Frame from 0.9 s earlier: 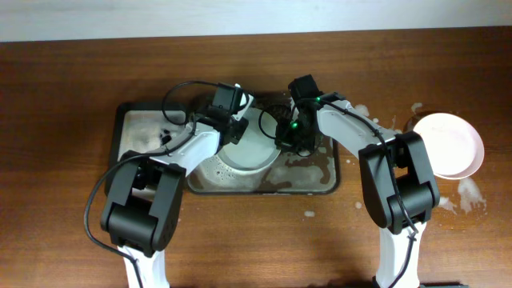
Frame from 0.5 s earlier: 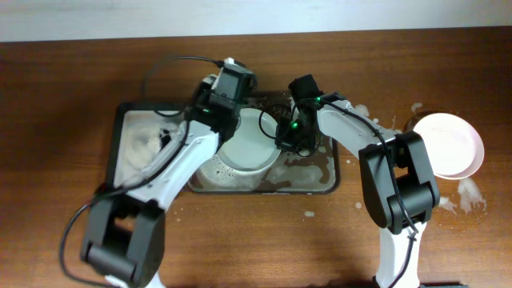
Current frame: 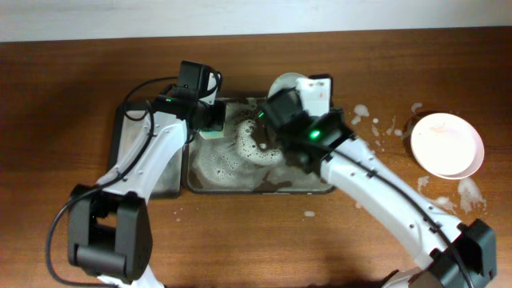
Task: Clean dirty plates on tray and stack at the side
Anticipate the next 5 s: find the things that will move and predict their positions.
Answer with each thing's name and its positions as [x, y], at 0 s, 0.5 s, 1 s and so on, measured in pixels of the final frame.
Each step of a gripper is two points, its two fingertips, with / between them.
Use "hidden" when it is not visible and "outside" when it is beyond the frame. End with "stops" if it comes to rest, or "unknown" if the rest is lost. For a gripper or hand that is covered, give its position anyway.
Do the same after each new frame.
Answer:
pale grey-white plate: [293, 100] [311, 96] [330, 92] [318, 100] [307, 107] [327, 102] [413, 113] [444, 134] [448, 146] stops
green and yellow sponge: [213, 126] [217, 128] [221, 130] [221, 130] [221, 130] [221, 130] [221, 130] [221, 129] [206, 118] [176, 138] [168, 142]
robot's left gripper: [213, 113]/[213, 113] [218, 121]/[218, 121] [222, 120]/[222, 120] [222, 120]/[222, 120] [222, 120]/[222, 120] [222, 120]/[222, 120] [222, 120]/[222, 120] [222, 119]/[222, 119] [214, 110]/[214, 110] [162, 132]/[166, 132] [117, 98]/[163, 94]
robot's right gripper: [331, 114]/[331, 114] [351, 108]/[351, 108] [350, 98]/[350, 98] [342, 93]/[343, 93] [321, 108]/[321, 108] [338, 101]/[339, 101] [439, 119]/[440, 120] [481, 167]/[481, 167] [493, 139]/[503, 155] [386, 131]/[404, 141] [405, 146]/[434, 151]

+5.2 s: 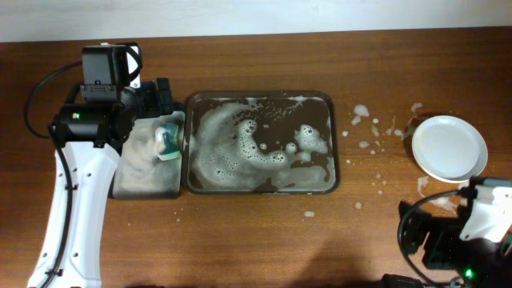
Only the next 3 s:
robot's left gripper: [118, 99]/[164, 95] [119, 99]/[164, 95] [119, 99]/[164, 95] [119, 101]/[165, 97] [129, 173]/[172, 170] [117, 187]/[161, 181] [117, 187]/[161, 181]
robot's right gripper: [401, 202]/[455, 205] [380, 178]/[429, 173] [354, 175]/[396, 169] [352, 178]/[393, 171] stops

